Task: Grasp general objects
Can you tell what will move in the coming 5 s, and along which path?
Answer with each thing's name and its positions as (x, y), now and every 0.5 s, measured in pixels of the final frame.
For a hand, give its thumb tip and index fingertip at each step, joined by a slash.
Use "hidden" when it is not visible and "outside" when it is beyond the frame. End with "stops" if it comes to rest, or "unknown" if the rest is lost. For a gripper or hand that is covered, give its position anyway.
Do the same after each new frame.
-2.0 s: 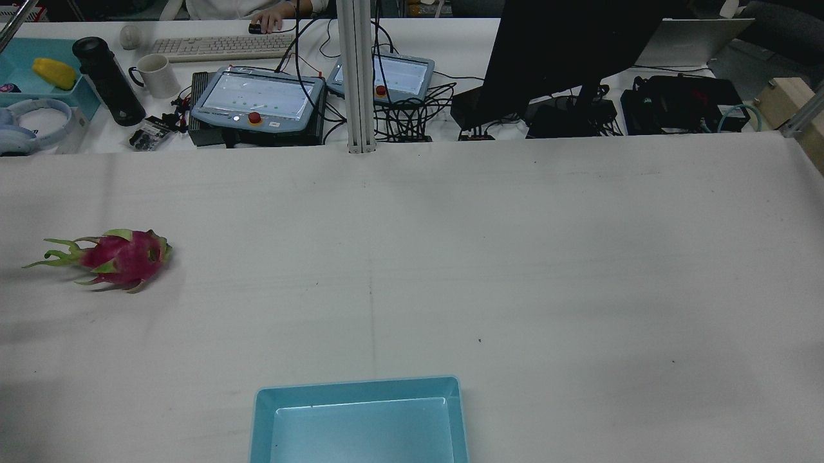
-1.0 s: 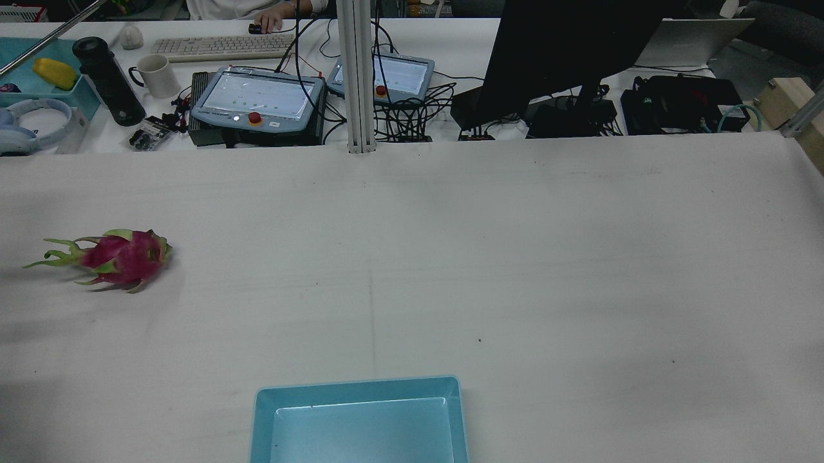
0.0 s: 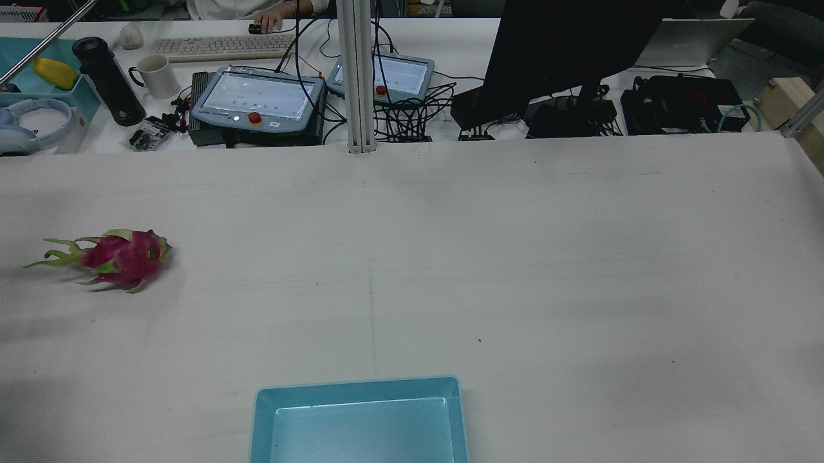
white five-fingered robot hand: outside outside outside outside (32, 242)/(38, 106) (78, 274)/(87, 148) (100, 288)/(105, 171) (123, 303)/(124, 193) (130, 309)/(128, 205) (131, 311)/(124, 212) (132, 312)/(122, 217)
human hand on the left: outside outside outside (136, 6)/(124, 10) (141, 33)/(127, 40) stops

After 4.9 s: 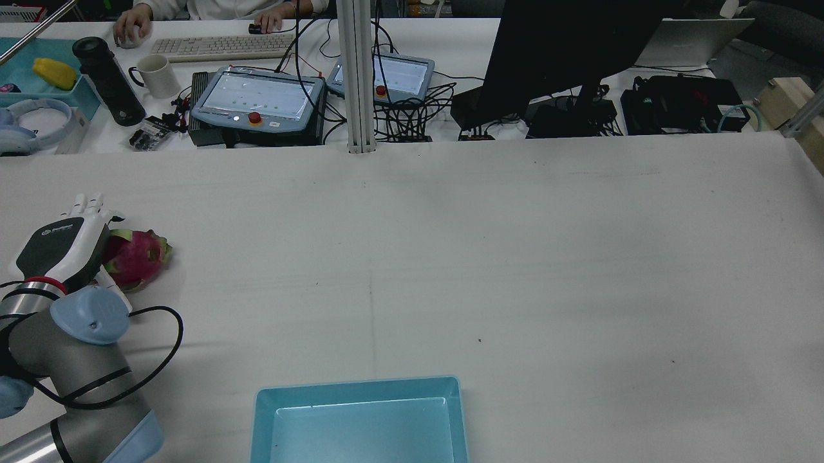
pink dragon fruit: (124, 258) (124, 258) (124, 258) (124, 258) (126, 258) (130, 261) (133, 263) (136, 267) (136, 266) (143, 243) (166, 212)
white five-fingered robot hand: (131, 313)/(121, 217) (133, 311)/(123, 217) (135, 310)/(126, 224) (138, 310)/(126, 228) (141, 311)/(126, 230) (151, 307)/(129, 233) (157, 310)/(131, 235) (166, 314)/(135, 240) (175, 309)/(135, 243) (189, 280)/(139, 219) (218, 245)/(160, 184)

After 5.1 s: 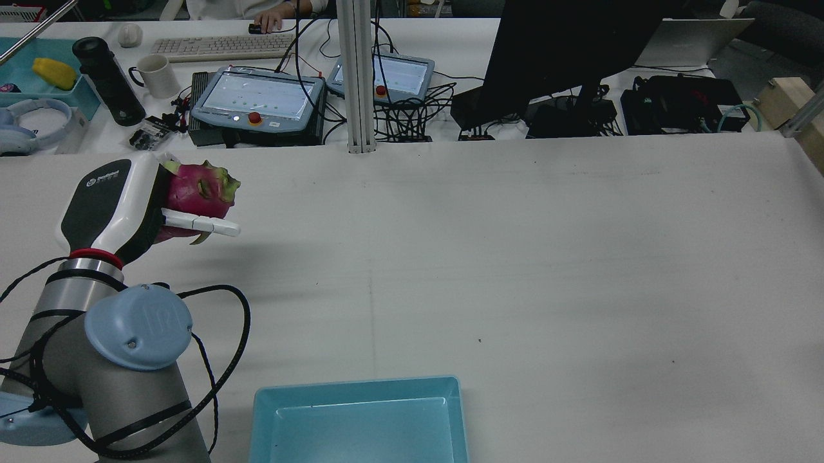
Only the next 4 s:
pink dragon fruit: (187, 198) (324, 199) (380, 229) (395, 310) (413, 354) (423, 387) (420, 411) (402, 420) (391, 426)
white five-fingered robot hand: (238, 230)/(179, 167) (340, 246)/(336, 155) (369, 287)/(400, 180) (359, 379)/(426, 268) (369, 426)/(450, 312) (373, 449)/(467, 354) (367, 462)/(470, 387) (346, 462)/(452, 400) (333, 462)/(442, 408)

